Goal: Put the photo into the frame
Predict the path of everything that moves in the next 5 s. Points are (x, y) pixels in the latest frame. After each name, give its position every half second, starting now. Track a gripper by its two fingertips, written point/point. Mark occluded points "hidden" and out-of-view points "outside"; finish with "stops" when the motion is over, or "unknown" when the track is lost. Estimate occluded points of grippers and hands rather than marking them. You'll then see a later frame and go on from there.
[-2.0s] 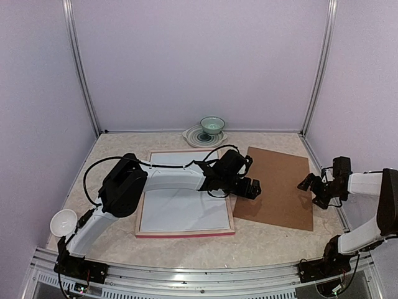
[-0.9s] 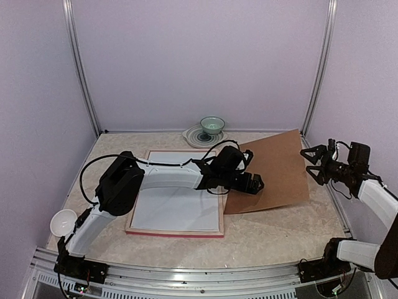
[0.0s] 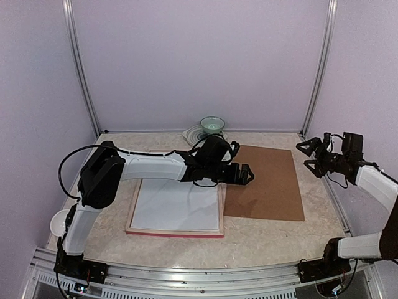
brown backing board: (263, 180) (263, 180) (263, 180) (263, 180) (260, 180) (254, 180) (251, 180) (251, 180) (252, 180) stops
red-edged wooden picture frame with white insert: (178, 191) (178, 191) (178, 191) (178, 191) (176, 190) (172, 190) (170, 190) (170, 190) (170, 190) (173, 190) (174, 190)
robot's left gripper: (233, 177)/(253, 178) (228, 172)/(249, 175) (225, 177)/(246, 181) (228, 178)/(248, 184) (230, 180)/(250, 185) (231, 179)/(251, 183) (211, 172)/(232, 175) (207, 169)/(228, 170) (207, 176)/(228, 179) (213, 177)/(234, 179) (216, 177)/(236, 180)
robot's right gripper: (297, 146)/(304, 162) (295, 173)/(309, 187) (293, 181)/(308, 194) (289, 180)/(303, 193) (286, 177)/(298, 190) (285, 170)/(292, 184) (284, 167)/(291, 181) (284, 175)/(295, 188) (280, 174)/(293, 186) stops

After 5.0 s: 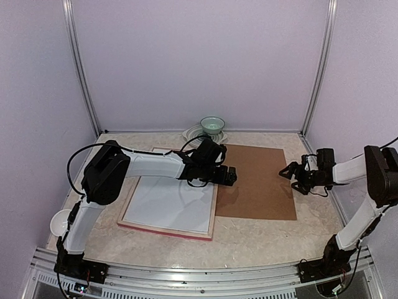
brown backing board: (255, 180) (252, 174) (248, 165) (244, 160) (239, 156) (239, 155) (234, 154) (228, 153) (221, 151) (217, 152) (210, 153)
robot's left gripper: (216, 177)/(236, 180) (213, 175)/(234, 178) (212, 174)/(233, 175) (211, 171)/(231, 171) (210, 172)/(230, 171) (213, 175)/(232, 172) (208, 162)/(225, 158) (204, 142)/(219, 133) (206, 138)/(220, 128) (205, 132)/(218, 120) (204, 123)/(216, 111)
robot's right gripper: (279, 173)/(291, 185) (283, 150)/(289, 164) (279, 133)/(281, 146) (273, 124)/(271, 137) (255, 128)/(251, 143) (252, 128)/(249, 144) (246, 128)/(242, 143) (237, 127)/(233, 143) (229, 130)/(224, 145) (224, 134)/(220, 150) (218, 145)/(216, 160)

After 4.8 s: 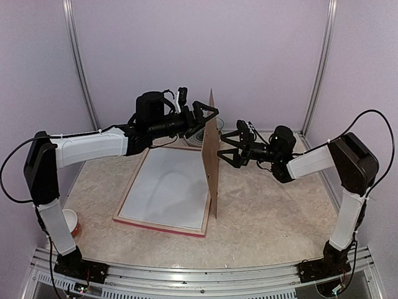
brown backing board: (212, 152) (206, 154) (201, 156) (197, 159) (193, 162) (192, 165) (192, 170) (193, 174) (194, 176) (195, 179) (196, 178)
robot's left gripper: (205, 124)/(217, 112) (199, 126)/(212, 114) (186, 130)/(198, 120) (181, 135)/(190, 127) (175, 142)/(183, 135) (173, 148)/(179, 144) (170, 160)/(175, 156) (168, 170)/(172, 166) (169, 173)/(170, 172) (169, 176)/(170, 175) (169, 177)/(170, 177)
robot's right gripper: (221, 138)/(217, 154) (217, 160)/(217, 175) (217, 174)/(220, 189) (216, 183)/(222, 195) (217, 184)/(224, 195) (219, 186)/(227, 195) (222, 187)/(231, 195) (224, 187)/(234, 195) (229, 186)/(238, 193) (235, 183)/(244, 192) (238, 182)/(246, 192)

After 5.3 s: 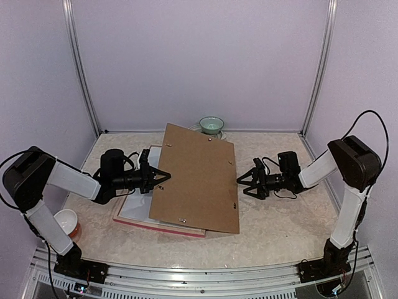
brown backing board: (197, 178) (201, 178) (206, 178) (208, 179) (208, 182) (209, 185) (209, 188) (211, 186) (214, 184) (216, 179) (217, 175)
robot's left gripper: (169, 176)/(170, 176) (172, 176)/(173, 176) (177, 176)/(177, 175) (178, 177)/(178, 177) (178, 181)/(178, 180) (176, 189)/(177, 185) (169, 188)/(172, 176) (153, 181)/(159, 166) (131, 173)/(144, 162) (122, 175)/(136, 167) (123, 179)/(135, 172)
robot's right gripper: (238, 181)/(244, 192) (237, 178)/(240, 190) (238, 172)/(236, 182) (238, 177)/(237, 182) (237, 181)/(237, 181) (237, 182)/(237, 182) (237, 183)/(237, 183) (241, 182)/(241, 182) (245, 179)/(245, 179) (247, 173)/(247, 173) (249, 168)/(249, 168)

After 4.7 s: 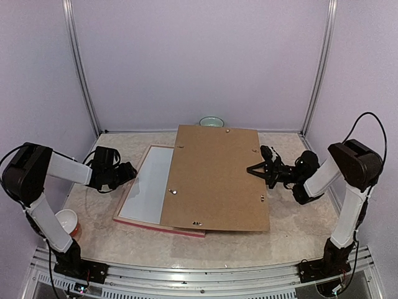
red-edged wooden picture frame with white insert: (170, 188) (170, 188) (170, 188) (170, 188) (170, 188) (174, 188) (179, 189) (187, 190) (193, 191) (199, 195) (202, 198)
robot's left gripper: (123, 179)/(136, 172) (124, 178)/(135, 172) (117, 175)/(129, 168) (124, 177)/(134, 171) (131, 177)/(139, 172) (135, 178)/(141, 174) (139, 180)/(144, 178) (146, 184)/(150, 182) (152, 187)/(155, 185) (156, 190)/(159, 189) (158, 194)/(162, 193)

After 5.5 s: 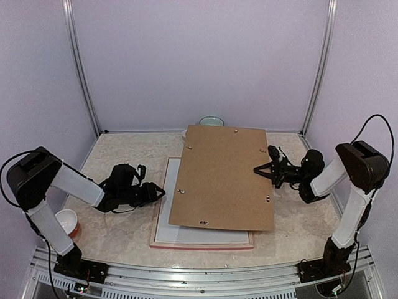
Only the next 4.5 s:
brown backing board: (224, 176) (224, 180) (220, 183) (215, 185) (212, 187) (210, 191) (209, 193) stops
robot's left gripper: (156, 196)/(164, 192) (146, 195)/(162, 187) (145, 196)/(161, 188) (143, 196)/(159, 188) (143, 196)/(159, 188) (143, 196)/(159, 188) (143, 197)/(159, 189) (144, 197)/(159, 189) (144, 197)/(159, 189) (147, 197)/(161, 190)
robot's right gripper: (255, 170)/(255, 170) (254, 175)/(254, 175) (248, 177)/(248, 177) (242, 178)/(242, 178) (239, 180)/(239, 180) (236, 183)/(236, 183) (234, 186)/(234, 186) (233, 187)/(233, 187) stops

